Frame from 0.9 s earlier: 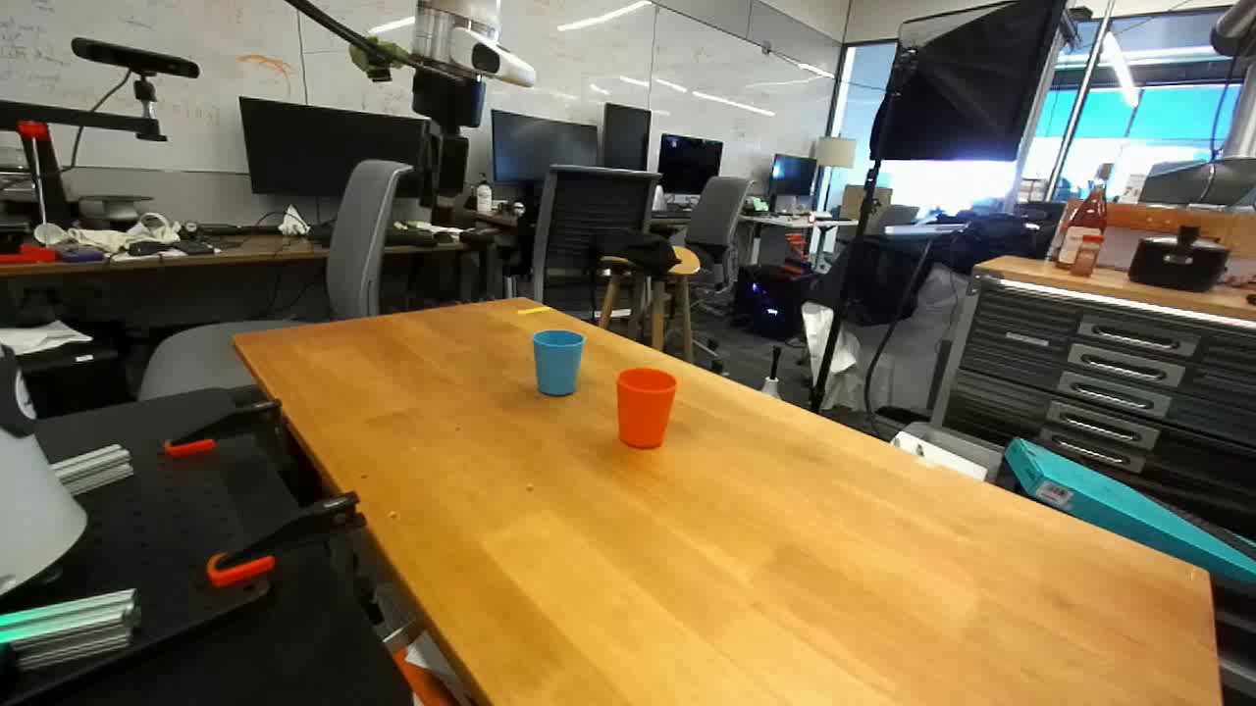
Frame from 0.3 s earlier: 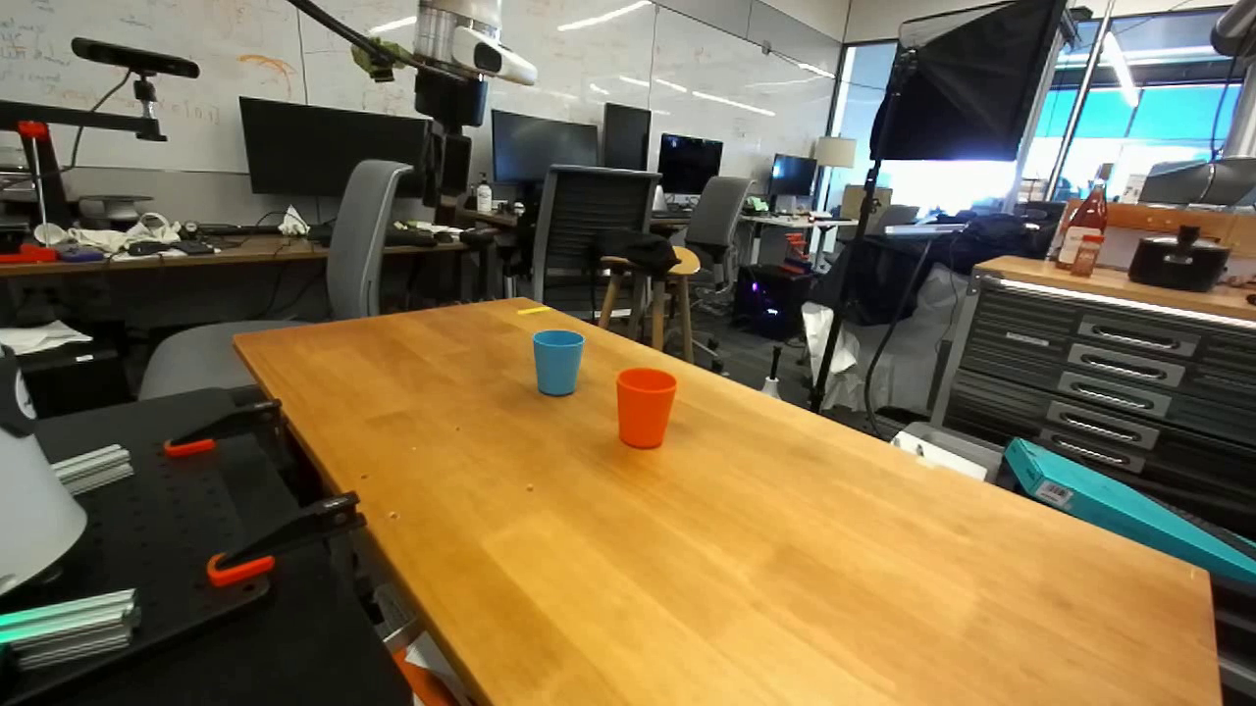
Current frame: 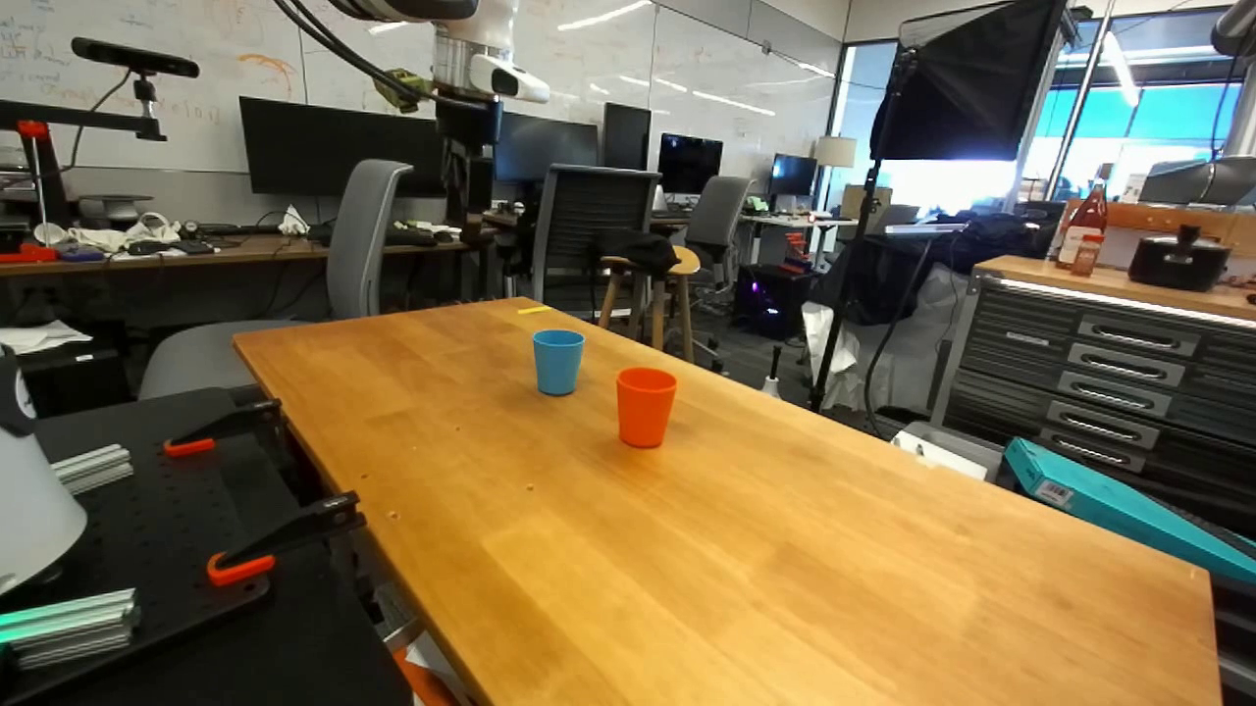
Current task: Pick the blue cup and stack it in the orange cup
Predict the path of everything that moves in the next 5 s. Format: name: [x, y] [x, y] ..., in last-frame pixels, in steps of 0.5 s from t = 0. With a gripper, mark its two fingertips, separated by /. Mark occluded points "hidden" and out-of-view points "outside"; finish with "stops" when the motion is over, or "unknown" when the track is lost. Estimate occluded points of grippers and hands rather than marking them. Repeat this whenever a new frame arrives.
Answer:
blue cup: [557, 363] [557, 363] [557, 363] [557, 363] [557, 363] [555, 363] [554, 360] [580, 345] [636, 304] [637, 282] [648, 314]
gripper: [471, 241]/[455, 222] [520, 269]/[498, 251] [552, 295]/[526, 279] [565, 323]/[536, 307] [557, 338]/[528, 321] [541, 352]/[528, 343] [539, 350]/[537, 348] [565, 336]/[563, 335] [622, 296]/[620, 296] [624, 271]/[622, 272] [634, 303]/[632, 303]

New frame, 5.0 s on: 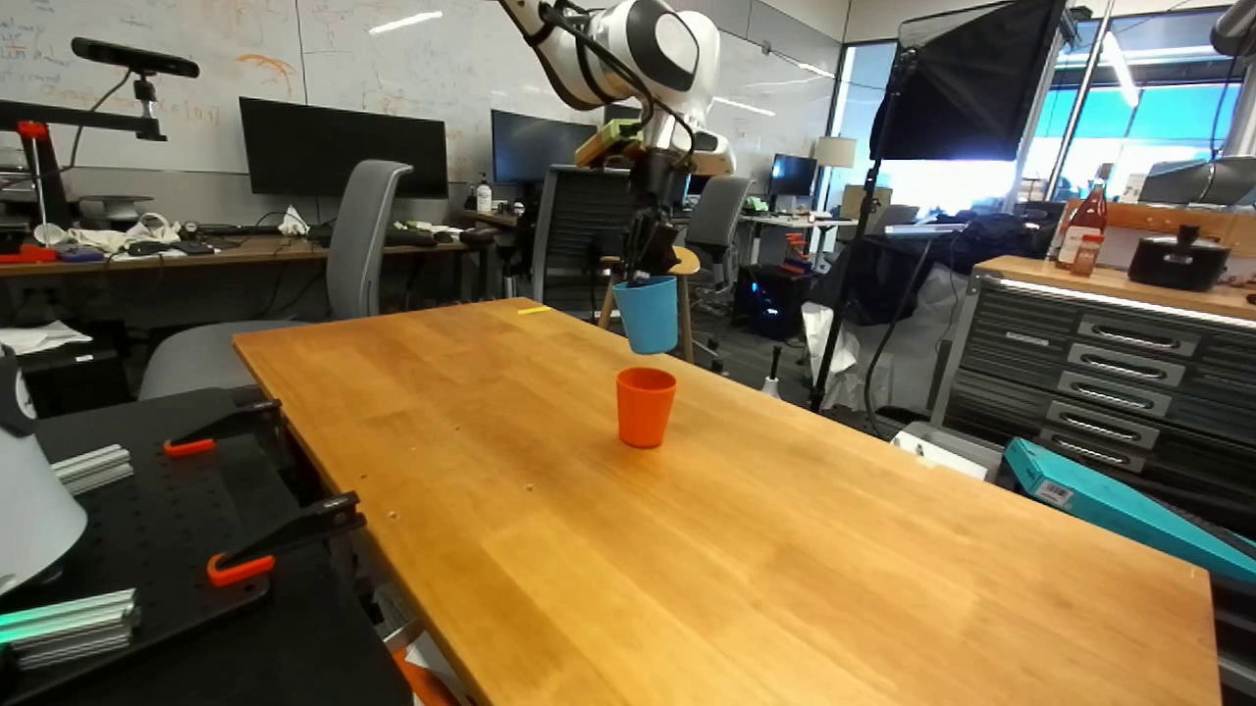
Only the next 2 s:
blue cup: [648, 314] [647, 351] [650, 392] stops
gripper: [634, 303]/[632, 303] [627, 327]/[625, 327] [627, 339]/[619, 338] [633, 320]/[611, 316] [635, 278]/[605, 265]

